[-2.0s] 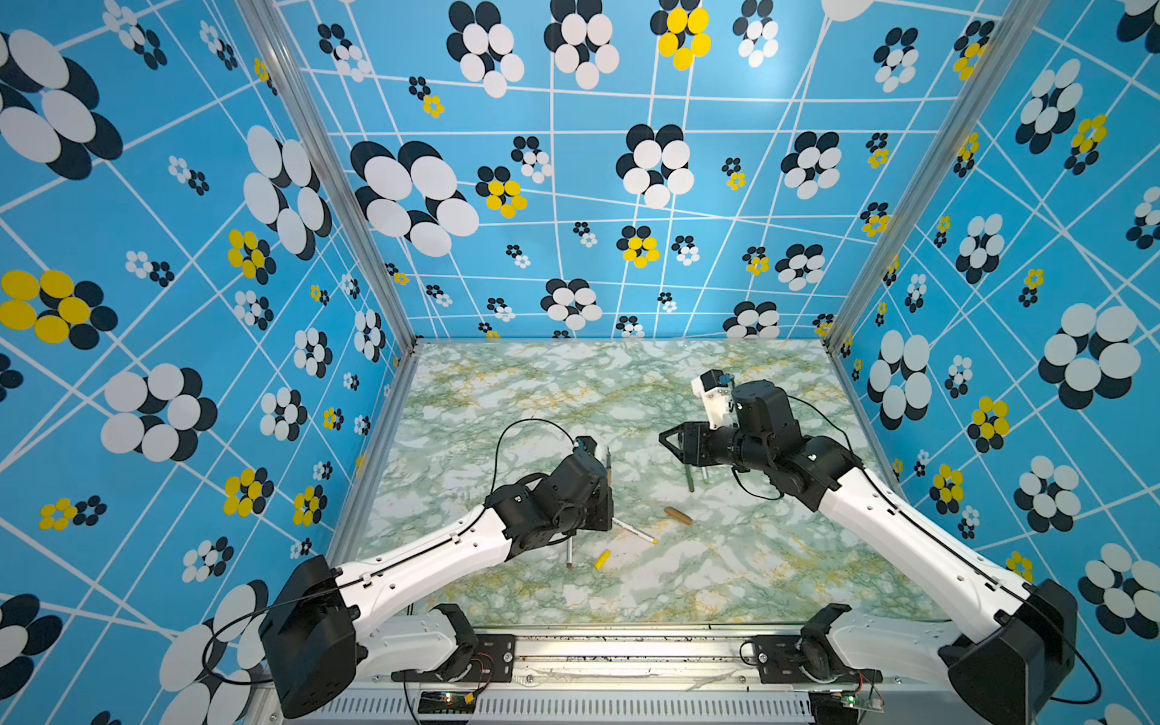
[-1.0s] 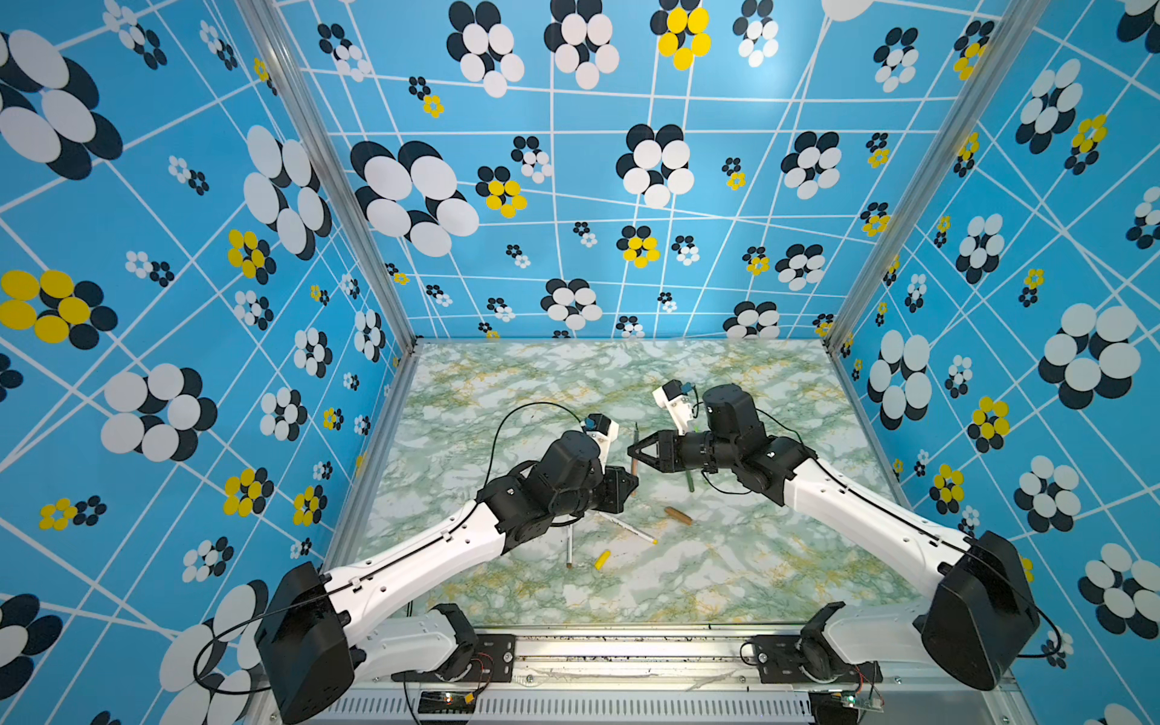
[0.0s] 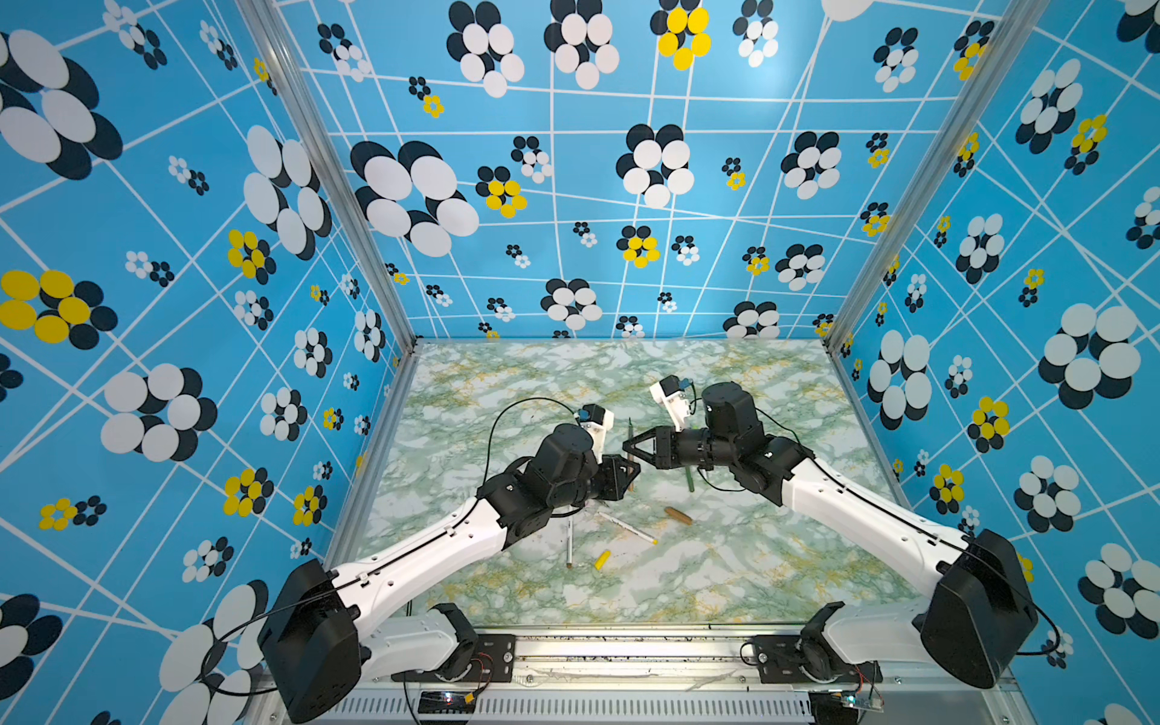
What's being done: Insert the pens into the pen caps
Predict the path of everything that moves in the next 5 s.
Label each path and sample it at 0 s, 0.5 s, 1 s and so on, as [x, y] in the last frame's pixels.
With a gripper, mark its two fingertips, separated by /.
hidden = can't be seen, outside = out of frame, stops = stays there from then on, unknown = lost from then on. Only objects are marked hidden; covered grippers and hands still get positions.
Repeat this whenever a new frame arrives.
tan pen with grey tip: [627, 455] [616, 459] [597, 473] [586, 478] [584, 476] [582, 474] [580, 473] [583, 476] stops
robot's left gripper: [634, 468]/[639, 469] [623, 474]/[627, 474] [595, 491]/[599, 491] [588, 500]/[592, 501] [587, 496]/[591, 496] [587, 494]/[591, 494] [584, 492]/[588, 492] [583, 490]/[587, 490] [588, 493]/[592, 493] stops
robot's right gripper: [624, 446]/[627, 446] [628, 449]/[639, 448] [663, 486]/[680, 482] [664, 513]/[682, 503] [666, 517]/[678, 510] [666, 516]/[676, 510] [666, 514]/[675, 510] [672, 509]/[676, 507] [680, 489]/[682, 489] [674, 494]/[689, 492] [673, 512]/[686, 508]

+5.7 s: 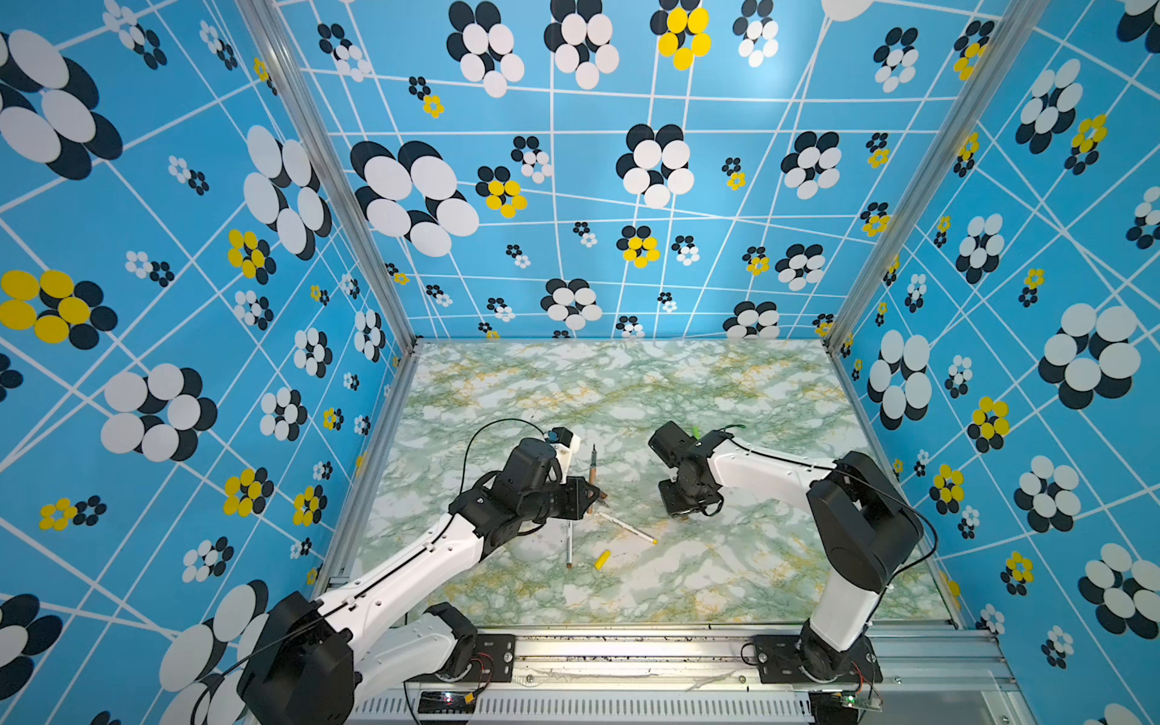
tan pen with grey tip: [593, 477] [608, 482] [623, 488] [633, 490] [633, 487] [632, 484] [630, 483] [629, 480] stops
tan pen cap: [683, 506] [670, 474] [657, 442] [646, 426] [643, 436] [640, 439] [639, 441] [636, 442] stops
robot's left gripper: [595, 493]/[599, 493] [597, 494]/[601, 494] [623, 513]/[627, 514] [633, 509]/[637, 510] [632, 506]/[636, 507] [631, 503]/[635, 505] [630, 500]/[633, 501] [628, 499]/[631, 500] stops
robot's right gripper: [678, 509]/[683, 508] [672, 472]/[677, 473] [654, 428]/[657, 430] [643, 428]/[646, 430] [638, 436]/[641, 438] [637, 440]/[639, 441] [635, 444]/[638, 446] [632, 444]/[635, 446] stops

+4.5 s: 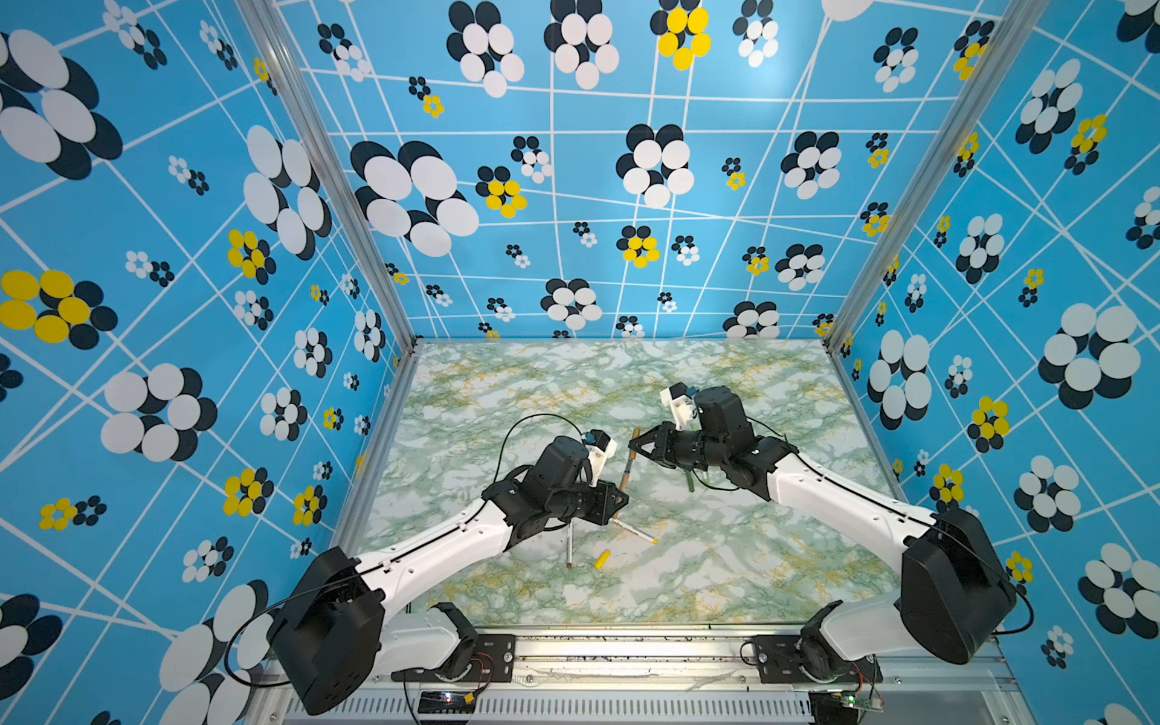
tan pen with grey tip: [623, 478] [621, 476] [618, 474] [613, 472] [605, 469] [602, 465] [604, 455] [608, 447] [612, 440] stops
tan pen cap: [634, 444] [630, 446] [626, 448] [619, 449] [610, 445] [607, 442] [608, 431] [612, 421] [616, 410] stops
robot's left gripper: [623, 498]/[627, 499] [624, 492]/[628, 492] [623, 490]/[626, 491] [616, 490]/[620, 490] [607, 485]/[611, 486] [605, 481]/[608, 481] [609, 469]/[612, 469] [615, 449]/[618, 449] stops
robot's right gripper: [630, 445]/[633, 446] [627, 448]/[629, 449] [623, 453]/[626, 454] [615, 454]/[618, 455] [606, 452]/[609, 452] [603, 447]/[605, 448] [604, 433]/[607, 434] stops

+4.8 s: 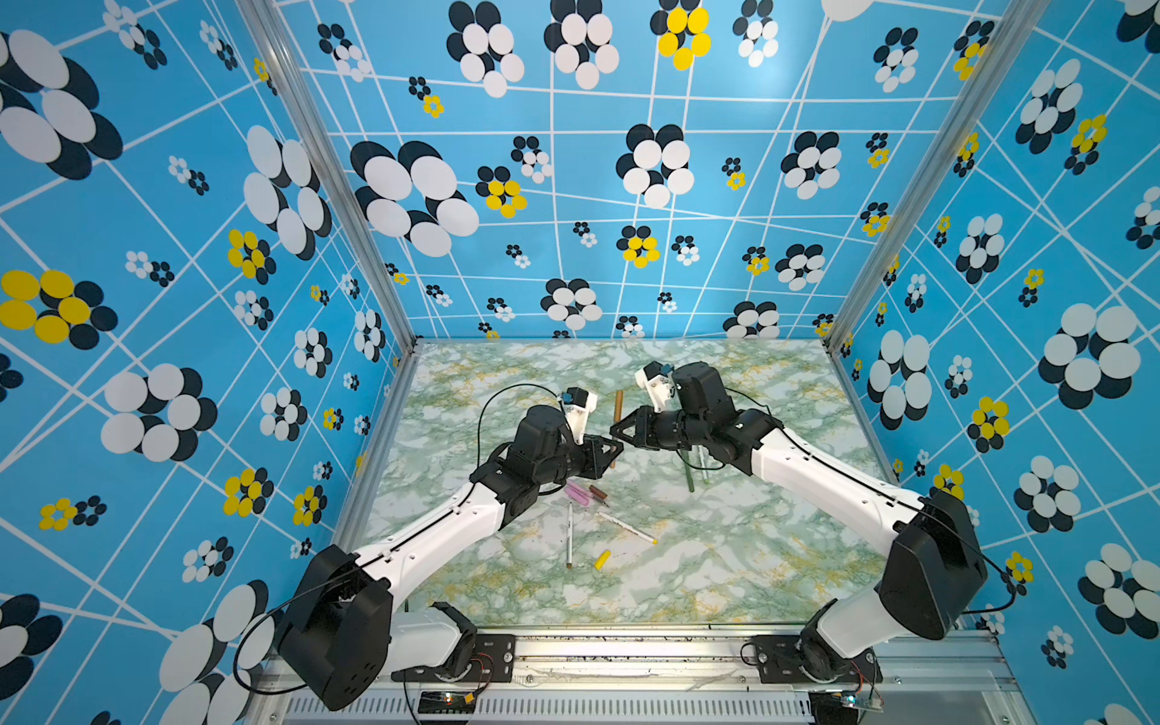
tan pen with grey tip: [614, 435] [614, 435] [614, 435] [625, 441] [650, 455] [669, 466] stops
tan pen cap: [618, 404] [618, 405] [618, 406] [628, 412] [652, 428] [669, 442] hidden hidden hidden hidden hidden
robot's left gripper: [620, 447]/[623, 447] [618, 447]/[621, 447] [619, 448]/[623, 448] [613, 449]/[625, 450] [601, 460]/[616, 463] [600, 461]/[616, 464] [600, 461]/[616, 464] [600, 461]/[616, 464] [599, 459]/[615, 463] [599, 459]/[615, 463] [589, 455]/[610, 459]
robot's right gripper: [611, 431]/[615, 432] [608, 431]/[612, 432] [607, 430]/[610, 431] [616, 432]/[619, 433] [647, 452]/[651, 453] [668, 460]/[673, 460] [670, 465]/[674, 465] [669, 466]/[674, 466] [668, 466]/[675, 466] [667, 466]/[676, 465] [665, 449]/[678, 449]

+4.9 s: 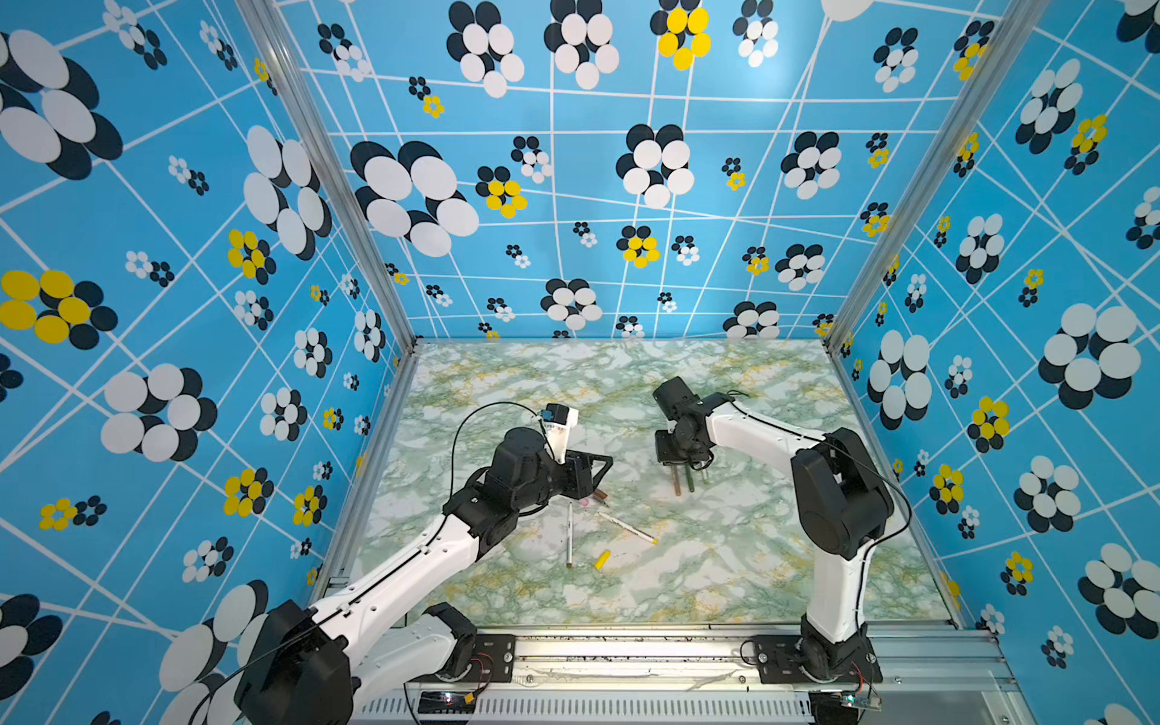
white pen with yellow end: [625, 526] [625, 526] [625, 526] [625, 526] [625, 526] [630, 521] [637, 511] [641, 501] [642, 495] hidden [638, 489]
robot's left gripper: [594, 458]/[611, 461] [559, 448]/[590, 449] [523, 465]/[553, 455] [504, 481]/[534, 467] [505, 486]/[536, 470] [517, 489]/[547, 472] [564, 491]/[598, 488] [603, 515]/[634, 516] [617, 524]/[643, 526] [629, 513]/[647, 515] [621, 519]/[641, 522]
robot's right gripper: [665, 459]/[677, 458] [664, 428]/[678, 427] [625, 495]/[637, 486] [617, 528]/[628, 517] [621, 531]/[629, 522] [624, 527]/[627, 524] [638, 513]/[641, 512] [636, 506]/[639, 505] [629, 499]/[632, 499] stops

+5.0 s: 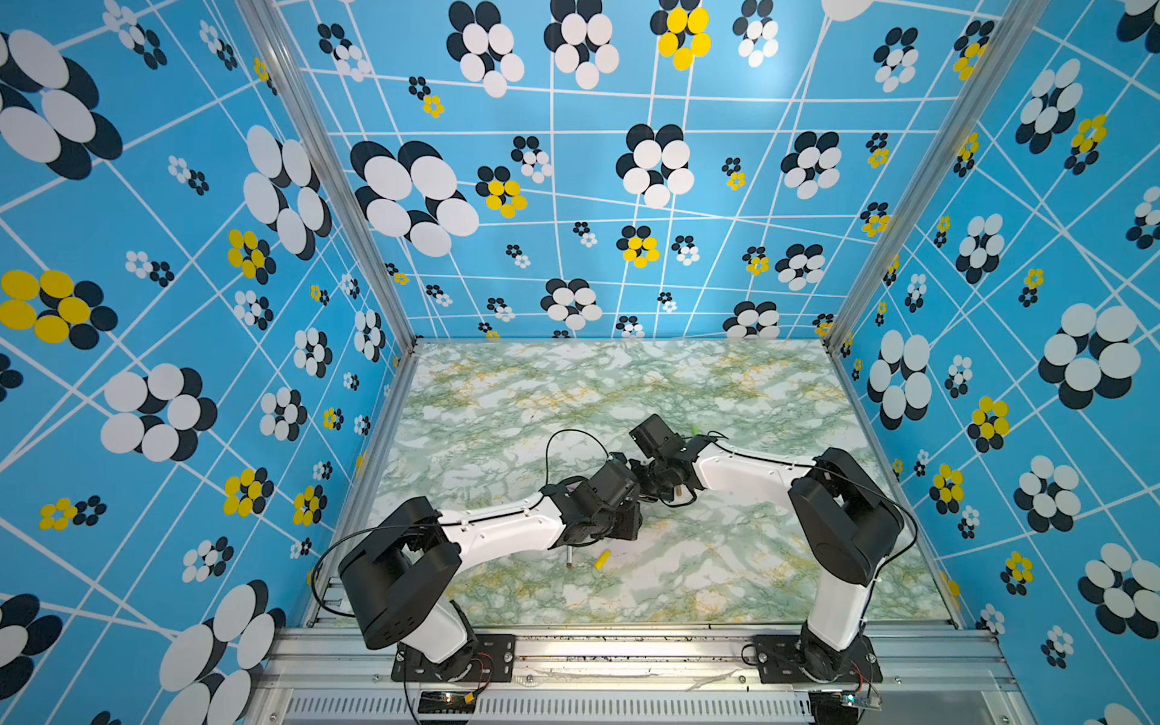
white pen with yellow end: [638, 489] [633, 482] [629, 473] [626, 469] [623, 469] [622, 468] [620, 466] [618, 464] [618, 466] [597, 467] [526, 462]
robot's left gripper: [621, 519]/[641, 522] [604, 504]/[626, 504] [611, 495]/[632, 493] [623, 490]/[637, 487] [628, 485]/[633, 485] [628, 486]/[631, 486] [629, 484]/[632, 484] [630, 484]/[635, 483] [630, 476]/[633, 475] [611, 477]/[614, 477] [533, 467]/[537, 467]
robot's right gripper: [626, 492]/[629, 492] [628, 478]/[631, 479] [627, 461]/[629, 461] [622, 462]/[625, 462] [621, 463]/[623, 463] [618, 454]/[631, 457] [616, 451]/[629, 455] [617, 451]/[620, 452] [613, 452]/[615, 453] [612, 446]/[623, 448] [623, 515]/[644, 513]

